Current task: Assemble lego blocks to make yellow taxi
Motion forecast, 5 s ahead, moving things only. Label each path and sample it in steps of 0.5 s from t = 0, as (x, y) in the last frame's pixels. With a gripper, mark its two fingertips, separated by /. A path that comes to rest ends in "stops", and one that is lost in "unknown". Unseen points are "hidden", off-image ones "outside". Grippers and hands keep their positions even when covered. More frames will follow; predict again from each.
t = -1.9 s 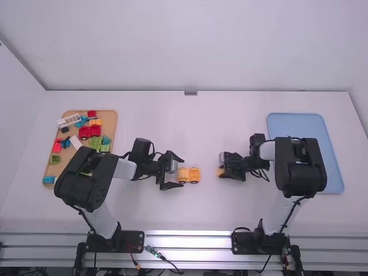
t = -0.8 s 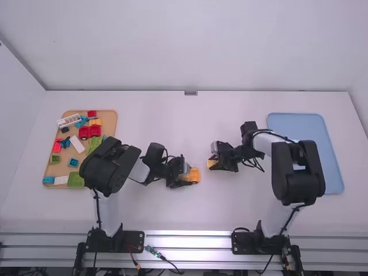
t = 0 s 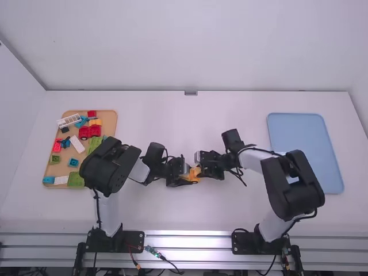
robot's right gripper: (198, 174)/(197, 168) (195, 174)/(194, 168) (192, 176)/(192, 169) (191, 175)/(192, 169) (192, 177)/(192, 171) (192, 179)/(192, 170) (192, 182)/(192, 165) (193, 176)/(194, 161) (197, 168)/(197, 168) (195, 172)/(195, 172) (194, 173)/(194, 173)

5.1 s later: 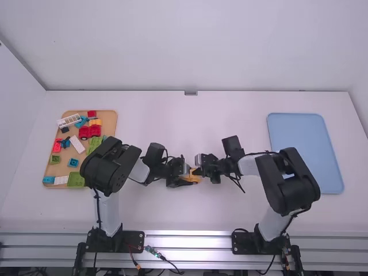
yellow wheeled car base: (189, 177) (188, 177) (187, 177) (188, 177) (189, 177) (189, 174) (189, 171) stops
yellow lego brick: (195, 174) (194, 174) (194, 174) (194, 173) (194, 173) (194, 170) (194, 167) stops
robot's left gripper: (192, 170)/(192, 182) (192, 170)/(192, 183) (191, 170)/(192, 183) (191, 170)/(192, 183) (192, 170)/(192, 182) (193, 165)/(194, 177) (193, 161)/(193, 176) (192, 158)/(193, 179) (174, 149)/(179, 170) (126, 116)/(145, 132) (75, 112)/(97, 103)
robot's right gripper: (193, 173)/(193, 173) (190, 174)/(190, 174) (190, 174)/(190, 174) (191, 174)/(191, 174) (195, 164)/(195, 164) (212, 168)/(222, 149) (216, 166)/(228, 148) stops

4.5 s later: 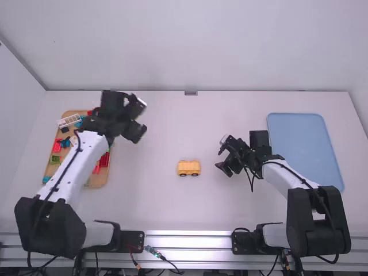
red wheeled car base: hidden hidden (90, 132) (90, 132) (90, 132) (93, 131) (95, 131) (95, 136) (97, 135) stops
green car base: hidden hidden (94, 147) (94, 147) (94, 147) (94, 147) (94, 148) (94, 152) stops
robot's left gripper: (126, 116)/(145, 132) (75, 112)/(97, 103) (79, 115)/(97, 102) (84, 119)/(99, 105) (90, 124)/(97, 111) (92, 125)/(97, 113) (94, 126)/(99, 113) (94, 131)/(99, 118) (97, 130)/(102, 115) (91, 124)/(95, 109) (95, 126)/(96, 111)

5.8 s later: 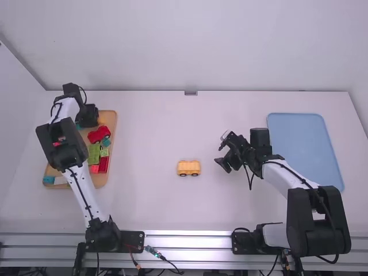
yellow curved roof brick: (98, 120) (98, 121) (98, 120) (92, 108) (104, 102) (127, 100) (132, 117) (147, 161) (159, 165) (159, 170) (161, 169)
robot's left gripper: (97, 124)/(97, 118) (98, 126)/(98, 118) (98, 124)/(98, 119) (90, 111)/(91, 106) (96, 102)/(100, 97) (122, 97)/(128, 95) (132, 106)/(138, 105) (145, 159)/(149, 163) (155, 161)/(157, 167) (155, 169)/(155, 175) (160, 165)/(159, 171)

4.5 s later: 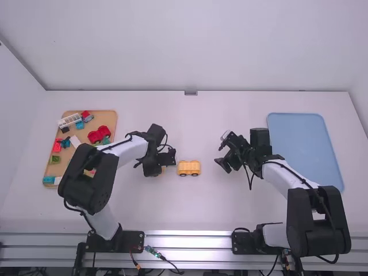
robot's left gripper: (155, 169)/(156, 174) (160, 165)/(160, 171) (161, 164)/(160, 172) (161, 155)/(161, 176) (164, 151)/(163, 172) (163, 158)/(162, 181) (162, 158)/(164, 180) (161, 156)/(164, 178) (163, 160)/(165, 176) (163, 162)/(164, 174) (162, 164)/(163, 171)
robot's right gripper: (215, 160)/(228, 143) (215, 160)/(228, 143) (215, 161)/(228, 144) (215, 161)/(228, 144) (215, 161)/(228, 144) (202, 166)/(209, 144) (192, 181)/(194, 159) (191, 180)/(193, 159) stops

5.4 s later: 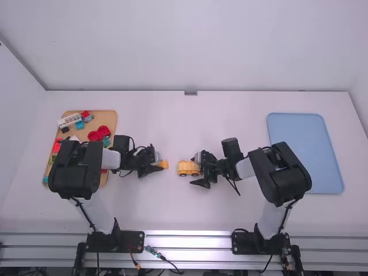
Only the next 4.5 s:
yellow curved roof brick: (162, 165) (171, 163) (176, 162) (180, 161) (187, 166) (188, 166) (188, 166) (191, 166) (190, 168) (189, 168)
robot's left gripper: (162, 162)/(163, 168) (171, 160)/(172, 166) (176, 159)/(177, 165) (180, 158)/(181, 164) (188, 163)/(188, 169) (190, 162)/(190, 168) (190, 164)/(190, 170) stops
robot's right gripper: (190, 182)/(191, 160) (190, 177)/(192, 156) (189, 177)/(190, 159) stops

